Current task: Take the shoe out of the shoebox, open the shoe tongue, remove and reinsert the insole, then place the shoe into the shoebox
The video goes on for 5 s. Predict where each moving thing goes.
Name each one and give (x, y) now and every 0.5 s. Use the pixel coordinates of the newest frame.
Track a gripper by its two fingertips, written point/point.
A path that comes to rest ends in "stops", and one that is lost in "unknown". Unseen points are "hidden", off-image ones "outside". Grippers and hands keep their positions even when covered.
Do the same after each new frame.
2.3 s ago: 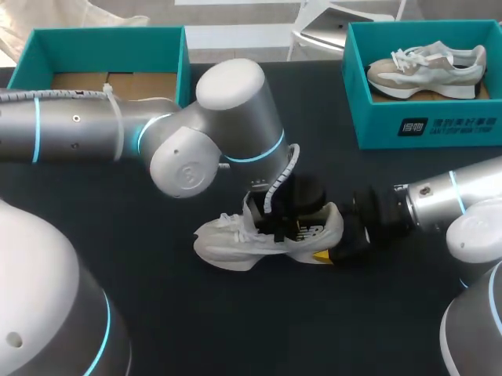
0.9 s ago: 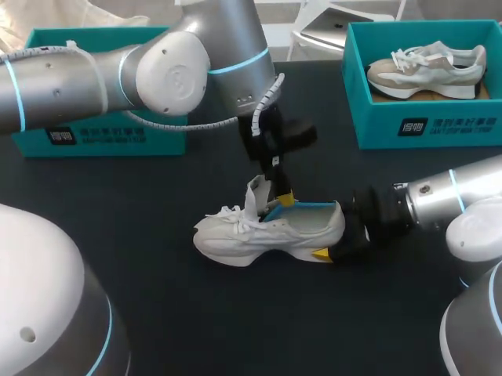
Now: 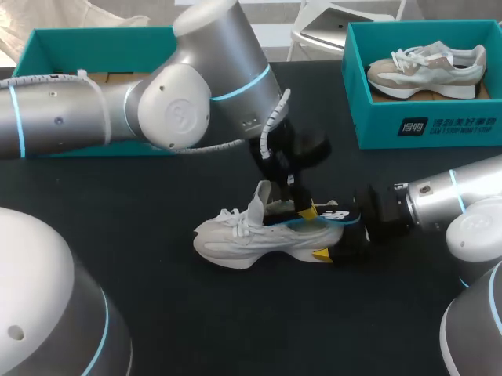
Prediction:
black and blue insole: (289, 220) (288, 219) (288, 219) (288, 219) (288, 219) (288, 217) (292, 207) (307, 183) (321, 151) (314, 122) (292, 103)
robot's left gripper: (311, 219)/(311, 220) (309, 211)/(311, 232) (302, 196)/(310, 235) (311, 194)/(317, 229) (307, 199)/(312, 227) (307, 216)/(308, 221) (312, 203)/(312, 206) (325, 179)/(326, 181) (345, 148)/(346, 151) (331, 113)/(332, 115) (303, 91)/(303, 92)

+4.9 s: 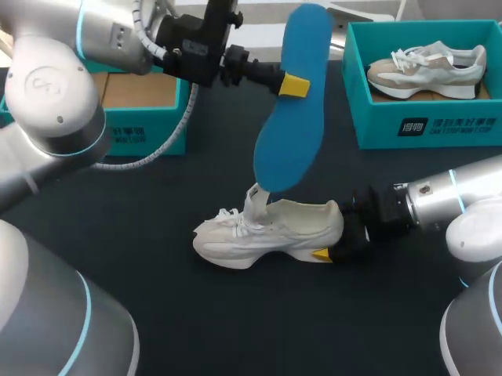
black and blue insole: (295, 103) (289, 104) (298, 102) (307, 111) (310, 130) (309, 153) stops
robot's left gripper: (307, 91)/(307, 92) (301, 93)/(301, 94) (309, 86)/(309, 86) (323, 80)/(323, 79) (320, 97)/(320, 96) (320, 120)/(320, 119) (319, 123)/(319, 122) stops
robot's right gripper: (313, 257)/(312, 227) (313, 257)/(312, 227) (313, 257)/(312, 227) (313, 257)/(312, 227) (313, 257)/(312, 227) (313, 257)/(312, 227) (313, 258)/(312, 225) (319, 254)/(318, 221) (323, 245)/(322, 211) (323, 242)/(322, 207) (318, 232)/(321, 196)

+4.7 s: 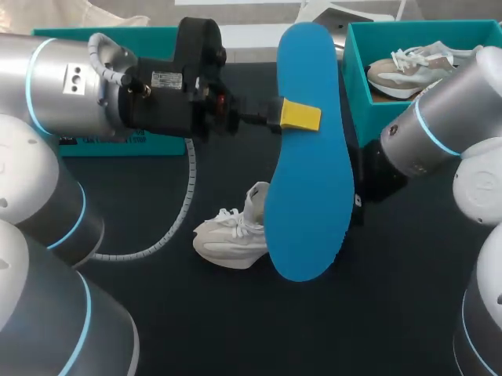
white sneaker: (268, 233) (268, 233) (268, 233) (268, 233) (268, 233) (268, 232) (265, 218) (262, 204) (263, 203) (268, 207) (273, 213)
robot's right gripper: (321, 236)/(321, 201) (316, 231)/(321, 196) (313, 231)/(316, 195) (303, 223)/(308, 188) (294, 220)/(296, 199) (292, 224)/(293, 214) (287, 224)/(288, 223) (284, 213)/(284, 212) (286, 216)/(287, 215) (291, 224)/(292, 223) (292, 234)/(293, 234)

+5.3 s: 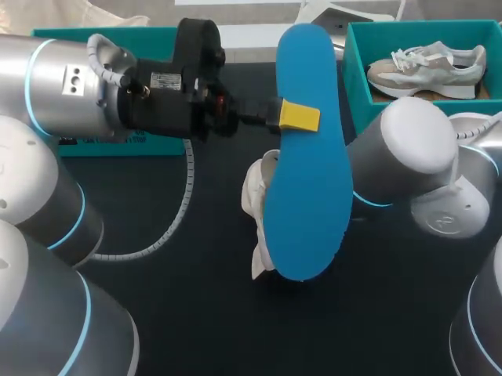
white sneaker: (275, 218) (275, 225) (275, 228) stops
robot's right gripper: (293, 239)/(294, 239) (297, 245)/(298, 245) (289, 243)/(301, 243) (290, 240)/(322, 243) (290, 229)/(319, 233) (296, 189)/(321, 195) (327, 154)/(342, 170) (340, 144)/(354, 164) (352, 126)/(352, 157) (354, 113)/(354, 147) (349, 109)/(350, 144)

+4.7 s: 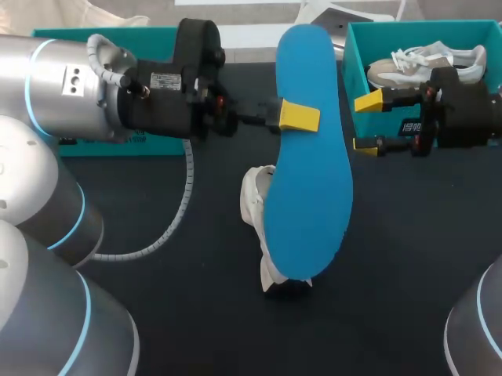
black and blue insole: (308, 157) (308, 157) (292, 140) (270, 122) (260, 119) (255, 130) (255, 140) (255, 141) (268, 145) (283, 142) (294, 138)
robot's left gripper: (319, 125)/(319, 124) (319, 125)/(319, 124) (300, 118)/(300, 118) (275, 120)/(274, 122) (263, 124)/(263, 127) (261, 132)/(261, 136) (259, 149)/(260, 152) (261, 149)/(261, 152) (273, 157)/(273, 159) (291, 152)/(290, 154) (303, 149)/(303, 151)
robot's right gripper: (354, 113)/(353, 146) (349, 102)/(348, 137) (342, 103)/(342, 138) (342, 103)/(342, 138) (342, 103)/(342, 138) (342, 103)/(342, 138) (342, 103)/(342, 138) (340, 103)/(339, 139) (311, 105)/(312, 137) (296, 110)/(298, 130) (290, 113)/(291, 129)

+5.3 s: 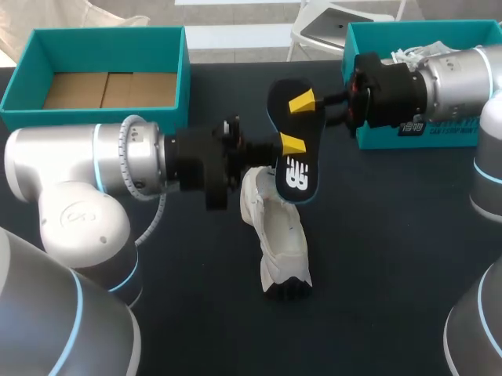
black and blue insole: (296, 139) (296, 138) (298, 143) (299, 148) (299, 151) stops
robot's left gripper: (304, 152)/(304, 154) (303, 154)/(302, 160) (274, 132)/(267, 167) (262, 133)/(238, 166) (264, 120)/(234, 153) (290, 109)/(245, 135) (309, 112)/(256, 133) (315, 113)/(261, 124) (324, 112)/(270, 120) (312, 107)/(258, 123) (288, 111)/(239, 132)
robot's right gripper: (290, 113)/(290, 124) (290, 121)/(290, 122) (297, 130)/(297, 132) (296, 131)/(296, 133) (294, 132)/(294, 134) stops

